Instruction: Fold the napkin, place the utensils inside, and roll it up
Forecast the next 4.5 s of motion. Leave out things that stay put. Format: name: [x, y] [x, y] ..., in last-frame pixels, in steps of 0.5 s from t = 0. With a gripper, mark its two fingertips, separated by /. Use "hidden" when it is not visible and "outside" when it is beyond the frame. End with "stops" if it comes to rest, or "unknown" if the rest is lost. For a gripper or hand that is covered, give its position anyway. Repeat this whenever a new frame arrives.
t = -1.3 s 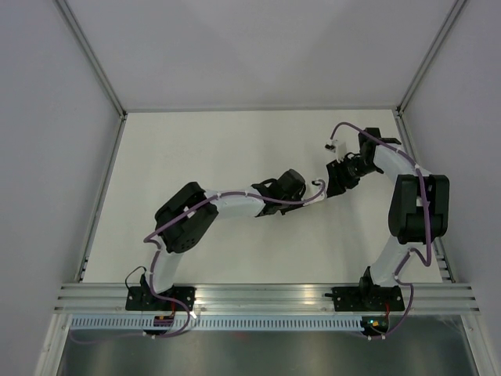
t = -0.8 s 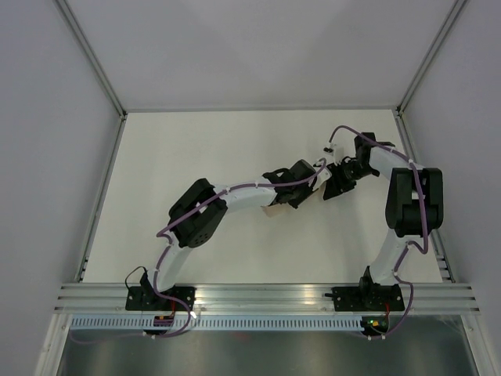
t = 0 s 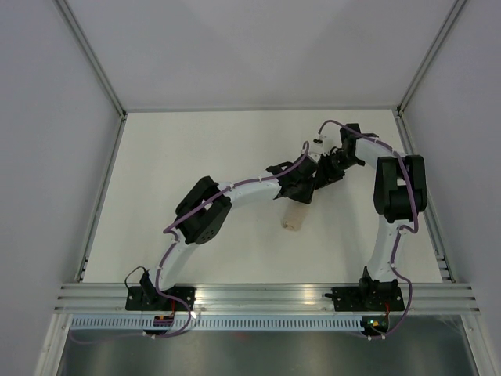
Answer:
robot's left gripper: [303, 200]/[310, 202] [307, 199]/[315, 200] [305, 199]/[314, 200] [300, 201]/[310, 202] [294, 203]/[307, 204] [292, 199]/[305, 201] [293, 196]/[306, 199] [291, 187]/[305, 189] [268, 157]/[282, 159] [238, 165]/[253, 168]
robot's right gripper: [315, 188]/[320, 186] [310, 183]/[316, 181] [309, 182]/[315, 180] [308, 181]/[314, 179] [307, 180]/[313, 178] [306, 180]/[313, 177] [307, 179]/[314, 176] [311, 180]/[321, 175] [335, 153]/[350, 148] [349, 152]/[371, 146]

